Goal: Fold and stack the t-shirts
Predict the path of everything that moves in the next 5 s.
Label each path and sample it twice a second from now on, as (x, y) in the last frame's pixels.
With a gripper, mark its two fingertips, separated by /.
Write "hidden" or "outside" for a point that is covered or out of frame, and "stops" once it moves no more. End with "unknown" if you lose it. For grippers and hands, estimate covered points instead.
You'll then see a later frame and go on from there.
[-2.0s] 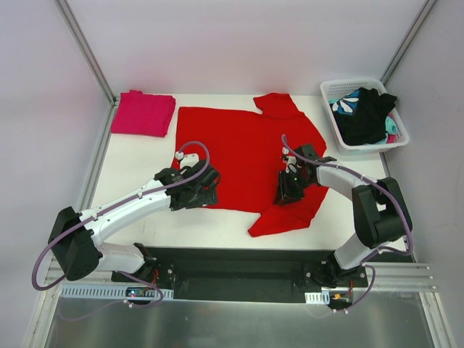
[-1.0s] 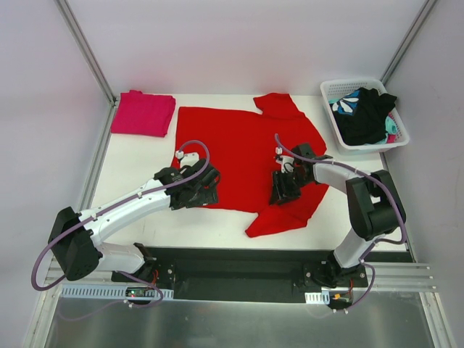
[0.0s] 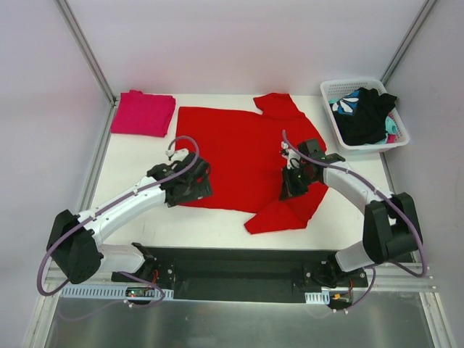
red t-shirt: (251, 160) (250, 160) (250, 160) (250, 160) (250, 160) (250, 160) (249, 160) (247, 159) (246, 154) stops
robot's left gripper: (180, 200)/(205, 193) (164, 200)/(181, 188) (160, 200)/(172, 189) (159, 200)/(169, 189) (154, 206)/(162, 196) (157, 201)/(163, 193) (161, 196)/(161, 196) (157, 191)/(157, 191) (155, 195)/(155, 195) (154, 189)/(154, 189) (154, 174)/(154, 174)
robot's right gripper: (280, 199)/(280, 199) (287, 197)/(287, 197) (287, 197)/(287, 197) (287, 197)/(287, 197) (287, 197)/(287, 197) (287, 197)/(287, 197) (287, 198)/(287, 198) (299, 185)/(299, 185) (325, 169)/(325, 169) (336, 160)/(336, 160) (326, 159)/(326, 159)

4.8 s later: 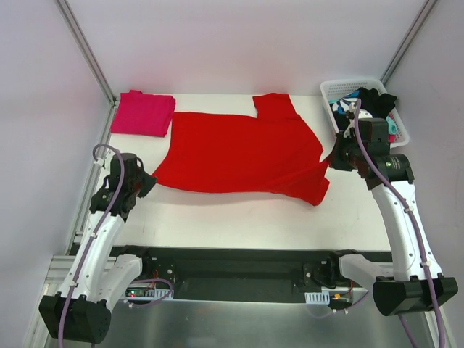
robot's left gripper: (154, 178)/(154, 178) (162, 169)/(162, 169) (164, 161)/(164, 161) (168, 158)/(168, 158) (170, 155)/(170, 155) (172, 157)/(172, 157) (170, 155)/(170, 155) (167, 151)/(167, 151) (162, 152)/(163, 150) (174, 162)/(195, 151) (191, 189)/(213, 181)
robot's right gripper: (328, 159)/(328, 159) (321, 157)/(321, 157) (320, 140)/(320, 140) (312, 139)/(312, 139) (306, 140)/(306, 140) (301, 141)/(301, 141) (300, 134)/(300, 134) (306, 129)/(308, 129) (303, 126)/(306, 127) (285, 140)/(289, 141) (283, 147)/(286, 147)

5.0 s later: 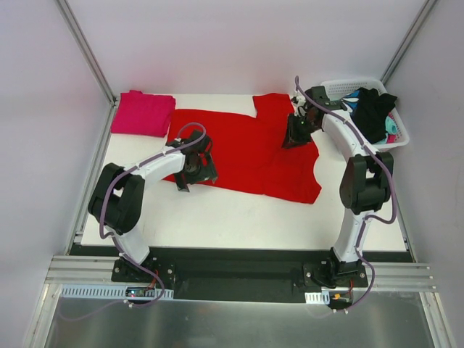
red t-shirt: (242, 149) (242, 149) (242, 149) (245, 153) (249, 157) (250, 159) (251, 160) (249, 163) (252, 167) stops
robot's left gripper: (191, 190)/(213, 182) (183, 179)/(205, 170) (177, 172)/(197, 162) (174, 181)/(194, 171) (170, 194)/(190, 182) (170, 194)/(191, 182) (181, 179)/(201, 169) (177, 190)/(197, 179) (170, 202)/(190, 190) (183, 183)/(204, 173) (205, 177)/(226, 171)
robot's right gripper: (283, 147)/(285, 147) (285, 186)/(285, 186) (290, 190)/(290, 190) (299, 191)/(299, 191) (305, 198)/(305, 198) (310, 204)/(310, 204) (309, 194)/(309, 194) (305, 202)/(305, 202) (311, 206)/(311, 206) (311, 186)/(311, 186) (290, 164)/(295, 164)

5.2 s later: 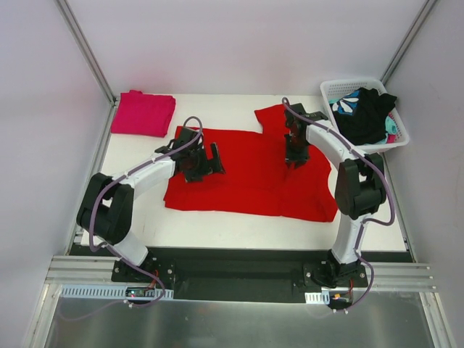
robot's left gripper: (205, 179)/(225, 172) (224, 195)/(245, 190) (235, 198)/(255, 193) (237, 197)/(256, 191) (236, 199)/(256, 193) (234, 201)/(254, 196) stops
robot's right gripper: (290, 167)/(294, 168) (291, 174)/(294, 174) (291, 169)/(294, 169) (289, 169)/(292, 169) (292, 176)/(295, 176) (289, 171)/(294, 171) (287, 171)/(293, 171) (288, 175)/(293, 175) (283, 178)/(296, 178) (291, 178)/(291, 178) (298, 189)/(298, 189)

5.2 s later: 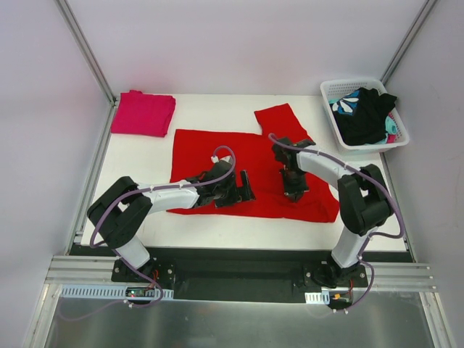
robot's right gripper: (295, 202)/(295, 202) (281, 190)/(288, 189) (291, 183)/(298, 182) (291, 187)/(296, 186) (294, 191)/(294, 191) (293, 209)/(293, 209) (284, 229)/(289, 227) (287, 209)/(295, 207) (289, 210)/(295, 209) (287, 224)/(294, 223) (290, 237)/(297, 235)

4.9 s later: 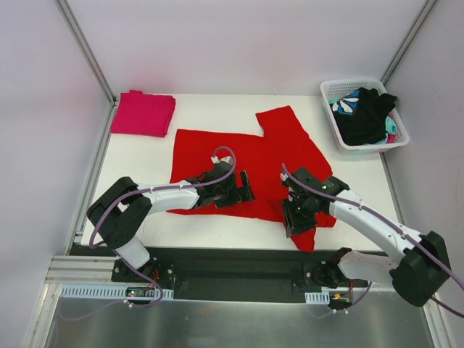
robot's right gripper: (287, 235)/(294, 234) (294, 238)/(300, 237) (294, 238)/(299, 237) (295, 235)/(295, 235) (298, 211)/(298, 211) (302, 197)/(302, 197) (289, 190)/(289, 190) (295, 239)/(296, 238) (291, 234)/(297, 232) (295, 220)/(299, 220) (296, 215)/(301, 216)

